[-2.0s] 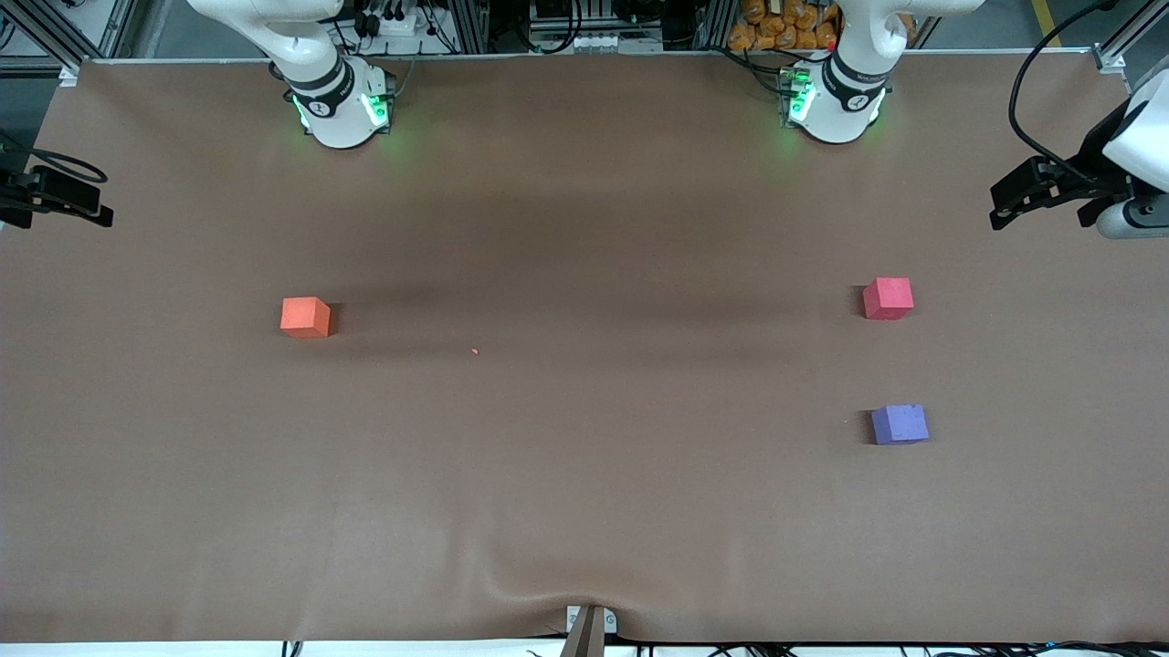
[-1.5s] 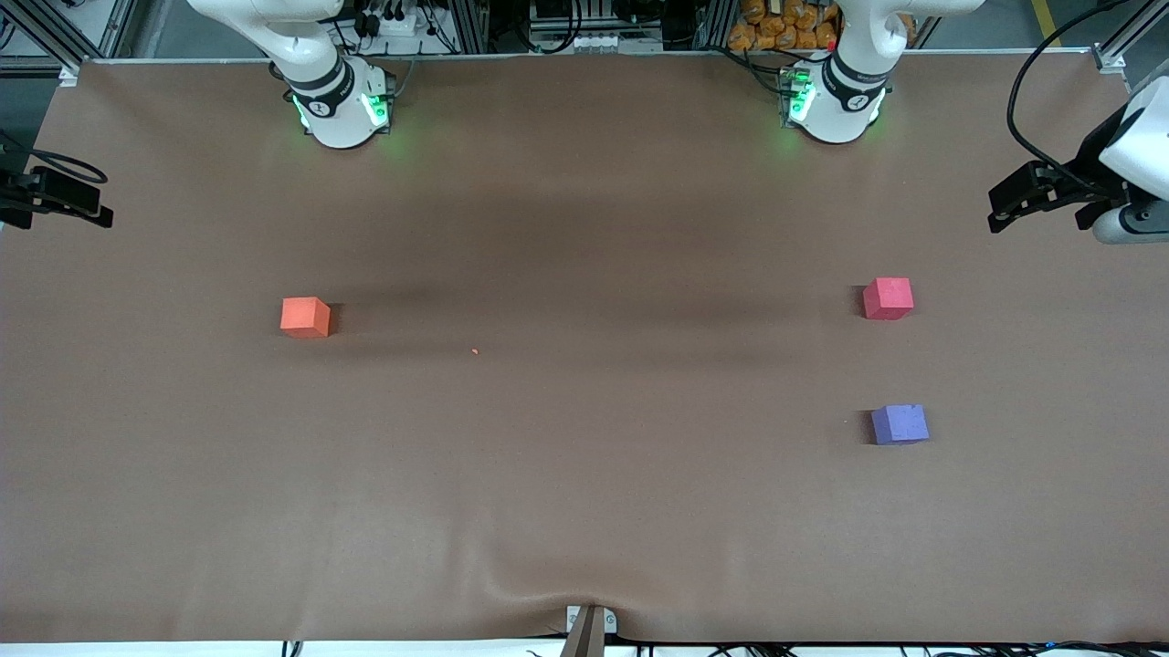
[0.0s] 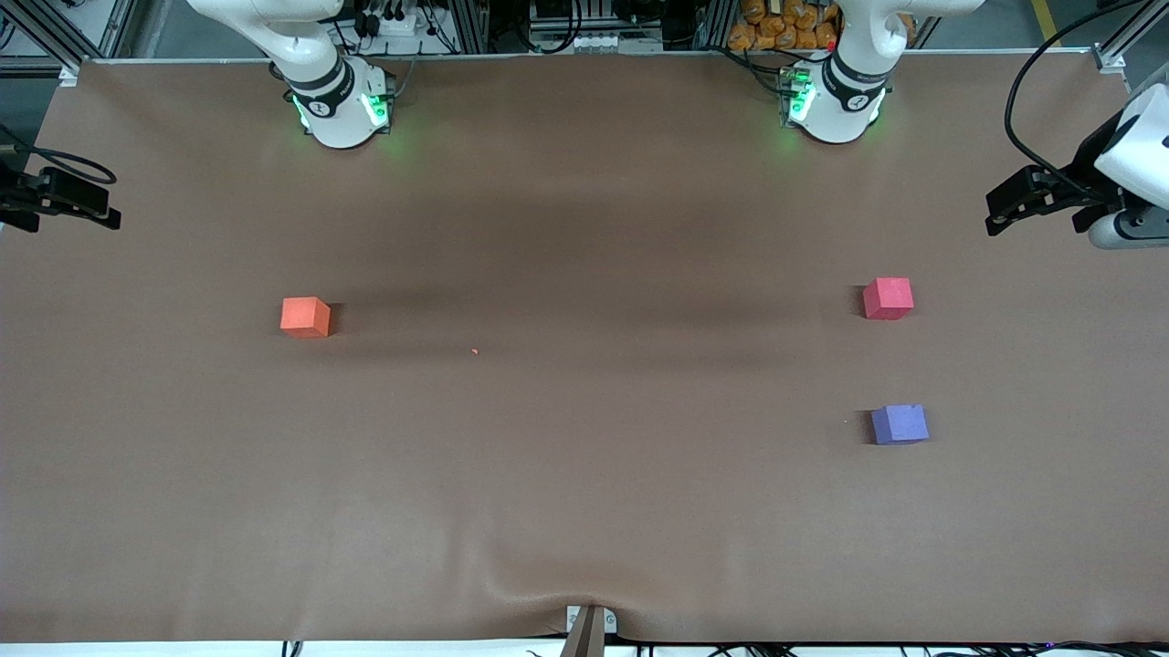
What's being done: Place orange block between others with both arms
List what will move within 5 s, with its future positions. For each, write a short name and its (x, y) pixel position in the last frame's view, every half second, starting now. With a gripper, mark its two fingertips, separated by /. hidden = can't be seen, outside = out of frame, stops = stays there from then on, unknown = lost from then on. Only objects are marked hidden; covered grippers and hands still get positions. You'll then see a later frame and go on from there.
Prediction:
robot's left gripper: (992, 230)/(1071, 226) (991, 232)/(1070, 228) (991, 233)/(1070, 229) (991, 234)/(1071, 230) (991, 237)/(1070, 234) (990, 238)/(1069, 235) (989, 239)/(1068, 236) (986, 242)/(1064, 239) (985, 243)/(1063, 240) (981, 264)/(1059, 263) (994, 257)/(1069, 253)
robot's right gripper: (41, 225)/(116, 222) (41, 225)/(116, 222) (41, 225)/(116, 222) (41, 225)/(116, 222) (41, 225)/(116, 222) (41, 225)/(116, 222) (42, 225)/(117, 222) (42, 225)/(117, 222) (43, 225)/(117, 222) (44, 227)/(119, 224) (120, 288)/(188, 281)

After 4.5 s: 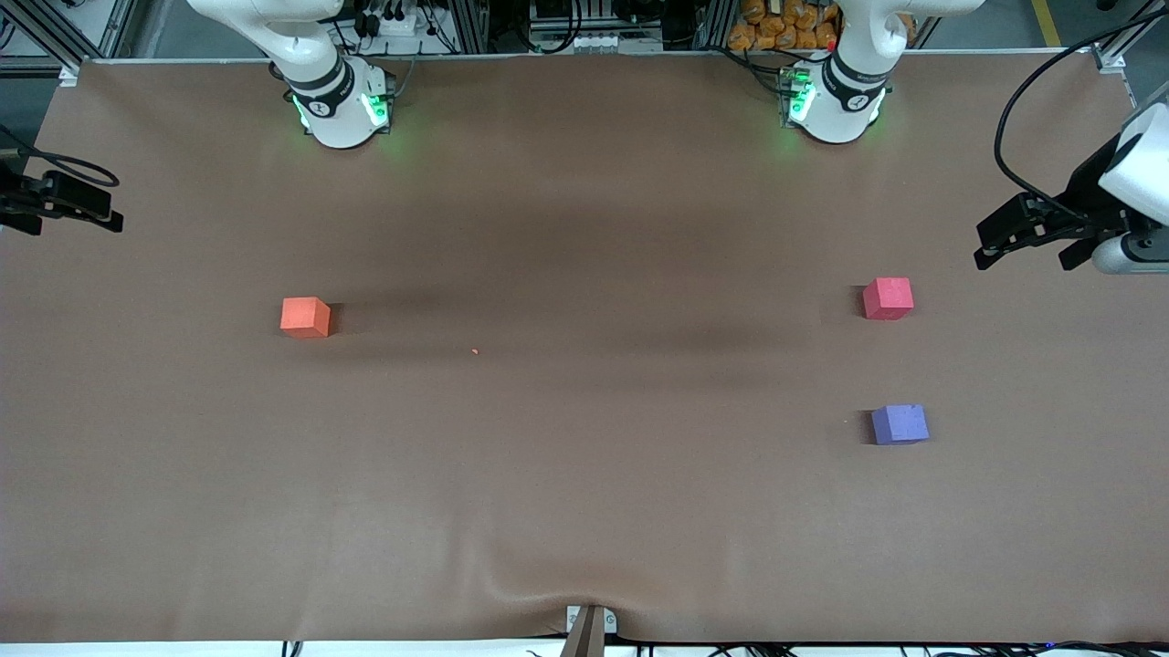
robot's right gripper: (44, 228)/(119, 225) (125, 290)/(192, 283) (176, 326)/(238, 318) (208, 361)/(265, 354) (217, 371)/(272, 365) (221, 376)/(276, 370) (220, 379)/(274, 373) (218, 407)/(270, 403) (249, 362)/(295, 359) (261, 323)/(307, 319) (283, 311)/(326, 307)

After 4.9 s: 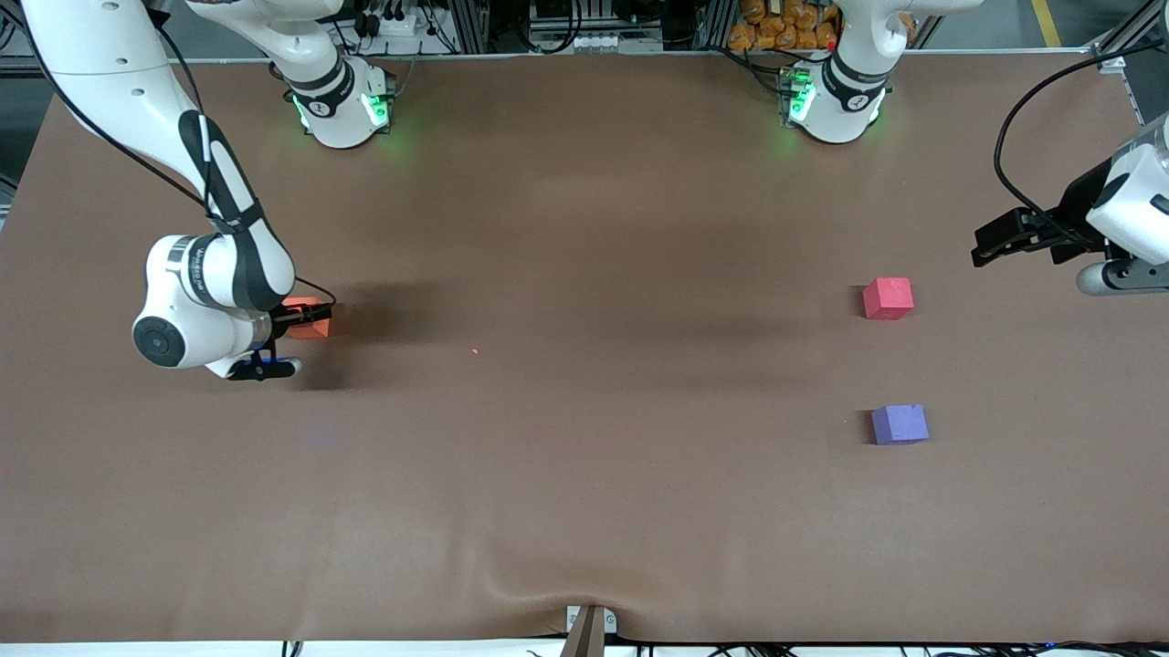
orange block: (305, 318) (340, 340) (375, 363) (437, 364) (519, 350) (561, 344) (564, 343) (563, 343) (563, 343) (563, 343) hidden
robot's left gripper: (978, 261)/(1050, 257) (976, 263)/(1048, 259) (977, 263)/(1049, 259) (976, 265)/(1047, 261) (976, 265)/(1048, 261) (984, 266)/(1055, 261) (981, 267)/(1052, 262) (941, 287)/(1011, 285) (793, 313)/(858, 309) (643, 331)/(700, 322) (561, 344)/(612, 336)
robot's right gripper: (281, 311)/(325, 307) (289, 313)/(322, 310) (329, 360)/(358, 354) (456, 350)/(486, 351) (524, 334)/(553, 338) (550, 327)/(578, 329) (538, 337)/(583, 336) (464, 349)/(518, 348) (331, 381)/(390, 372) (266, 355)/(326, 345) (230, 342)/(292, 329)

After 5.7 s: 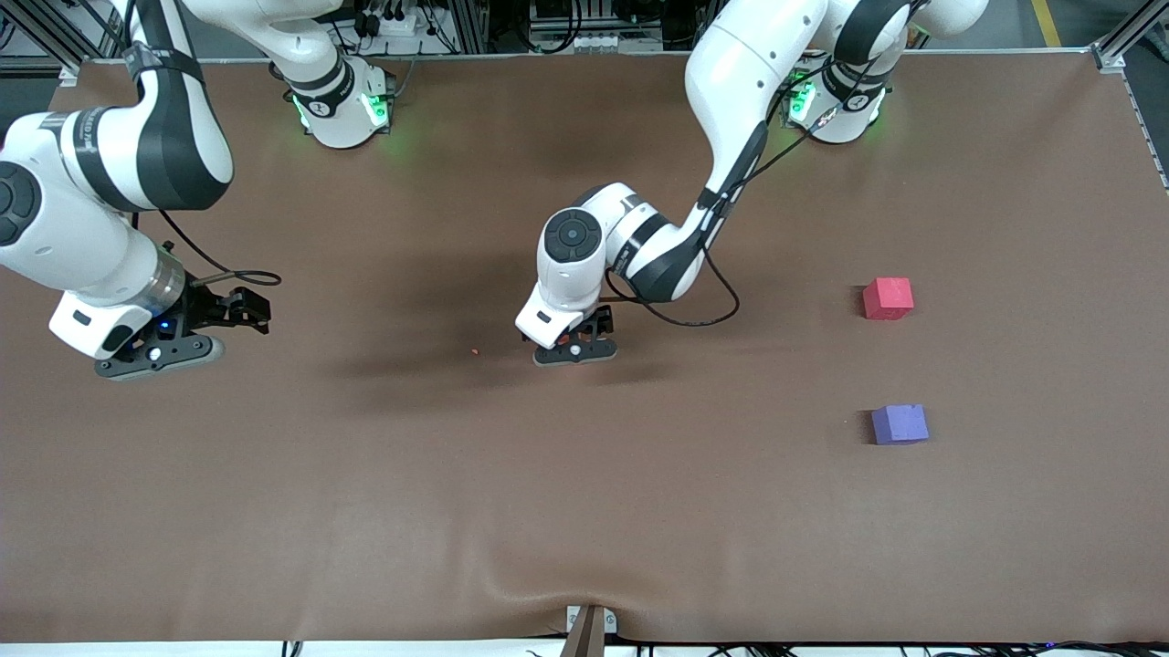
orange block: hidden (563, 343) (578, 350) (658, 363) (771, 366) (879, 358) (921, 355) (915, 358) (908, 360) (901, 362) (894, 363)
robot's left gripper: (541, 340)/(589, 335) (541, 341)/(586, 335) (546, 346)/(577, 341) (626, 360)/(659, 352) (765, 364)/(800, 356) (861, 359)/(894, 354) (919, 352)/(948, 350) (903, 351)/(932, 350) (892, 358)/(921, 358) (887, 360)/(915, 359) (881, 361)/(909, 361)
robot's right gripper: (199, 342)/(262, 328) (185, 337)/(248, 324) (134, 294)/(203, 283) (42, 215)/(118, 210) (26, 175)/(103, 181) (35, 185)/(110, 191) (40, 188)/(115, 194) stops

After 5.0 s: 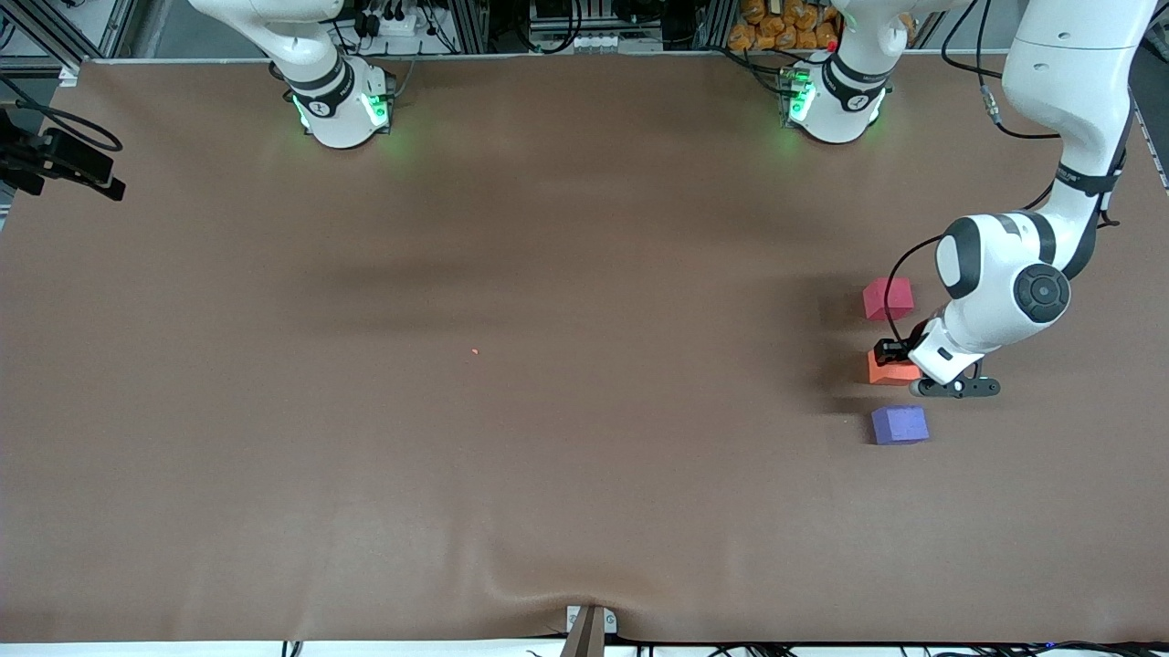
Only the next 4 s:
robot's left gripper: (881, 361)/(908, 361) (877, 361)/(912, 361) (887, 372)/(936, 370) (930, 354)/(986, 348) (961, 330)/(1024, 320) (935, 302)/(1001, 290) (928, 286)/(995, 274) (948, 272)/(1018, 263) (977, 252)/(1048, 241)

